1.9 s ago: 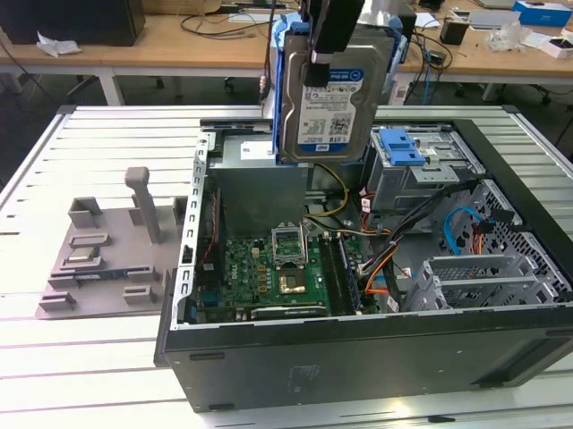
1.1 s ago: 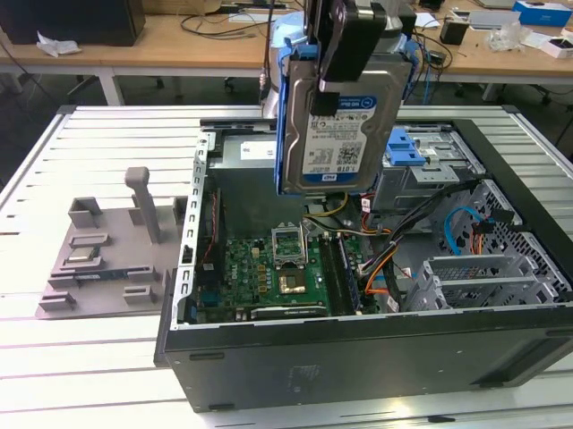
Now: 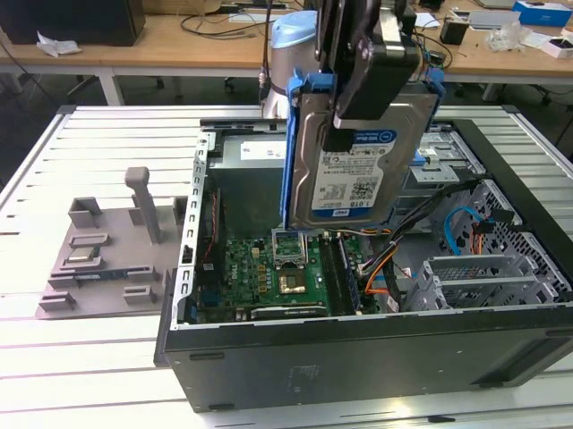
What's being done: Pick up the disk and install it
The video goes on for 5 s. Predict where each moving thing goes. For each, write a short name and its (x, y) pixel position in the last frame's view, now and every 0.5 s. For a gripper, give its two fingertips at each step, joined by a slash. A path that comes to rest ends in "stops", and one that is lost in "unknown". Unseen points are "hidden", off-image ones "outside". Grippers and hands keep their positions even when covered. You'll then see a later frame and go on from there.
hard disk in blue caddy: (358, 152) (389, 159) (411, 170) (433, 179) (461, 185) (487, 190) (513, 192) (530, 194) (534, 194) (533, 195) (527, 199)
gripper: (339, 132)/(347, 153) (373, 138)/(383, 159) (394, 150)/(406, 172) (413, 161)/(426, 185) (447, 169)/(462, 193) (475, 171)/(491, 194) (502, 172)/(519, 195) (524, 173)/(542, 196) (527, 174)/(545, 197) (526, 175)/(545, 197) (518, 179)/(536, 201)

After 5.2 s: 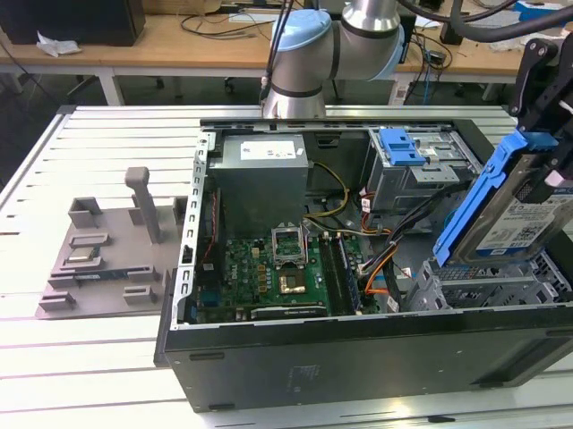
hard disk in blue caddy: (525, 201) (517, 212) (516, 215) (514, 219) (512, 223) (509, 227) (505, 231) (501, 235) (498, 240) (492, 246) (490, 249)
gripper: (515, 180)/(533, 202) (509, 189)/(525, 211) (507, 194)/(523, 216) (507, 197)/(524, 219) (504, 201)/(520, 223) (502, 205)/(517, 227) (500, 208)/(515, 230) (496, 213)/(511, 235) (491, 219)/(506, 241) (487, 225)/(501, 247) (484, 230)/(497, 251)

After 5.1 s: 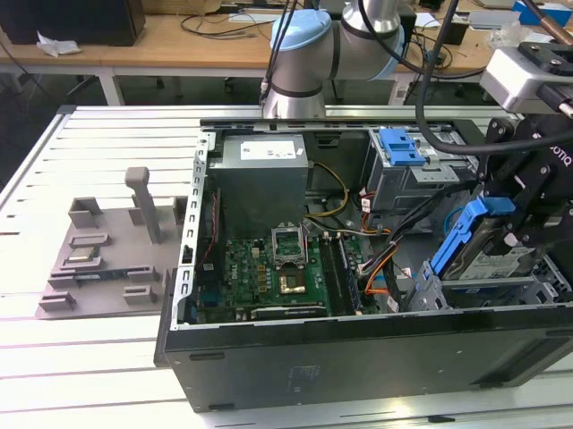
hard disk in blue caddy: (490, 249) (475, 270) (464, 286) stops
gripper: (483, 230)/(497, 252) (483, 231)/(496, 252) (481, 225)/(500, 257) (485, 235)/(494, 248) (489, 241)/(489, 242) (498, 242)/(498, 242) (506, 244)/(506, 245) (513, 244)/(513, 245) (516, 241)/(516, 241) stops

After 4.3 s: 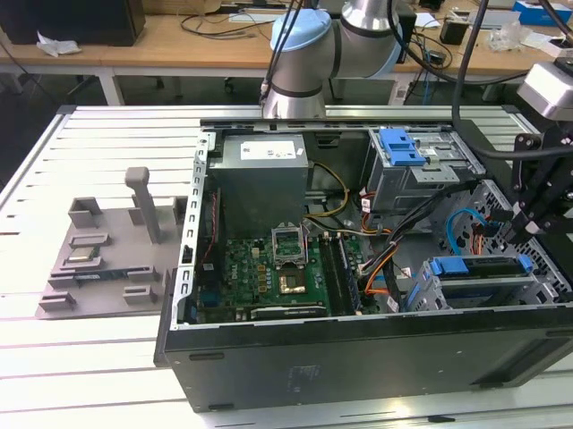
gripper: (516, 239)/(516, 239) (516, 238)/(516, 239) (516, 238)/(516, 239) (515, 237)/(517, 240) (509, 224)/(522, 243) (500, 205)/(512, 222) (500, 205)/(512, 221) (497, 209)/(508, 225) (496, 209)/(508, 225) (500, 215)/(503, 220) (500, 216)/(503, 220)

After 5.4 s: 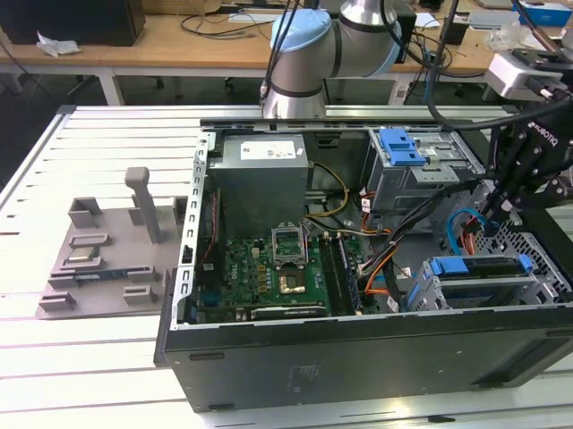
power cable with black connector: (479, 230) (482, 235) (485, 239) (487, 242) (488, 246) stops
gripper: (493, 216)/(496, 220) (497, 225)/(500, 230) (503, 236)/(506, 240) (505, 240)/(508, 245) (503, 246)/(506, 251) (502, 252)/(505, 257) (499, 255)/(502, 259) (498, 255)/(501, 260) (496, 253)/(503, 263) (504, 241)/(511, 251) (514, 234)/(514, 234)

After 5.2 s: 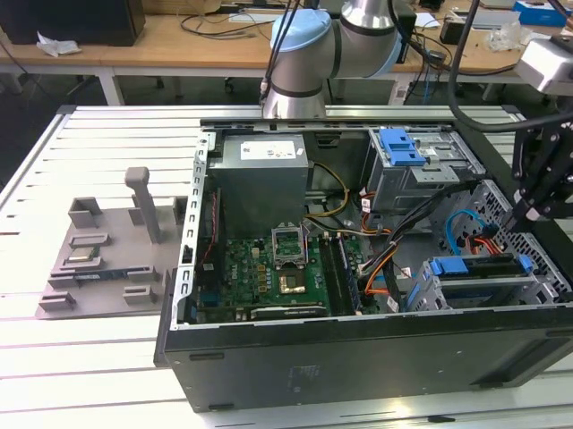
gripper: (517, 230)/(517, 230) (518, 229)/(518, 229) (518, 229)/(518, 229) (513, 223)/(522, 235) (510, 220)/(520, 234) (495, 220)/(505, 234) (486, 225)/(496, 240) (486, 226)/(495, 240) (489, 231)/(492, 236) (492, 240)/(495, 245) (492, 247)/(495, 252)

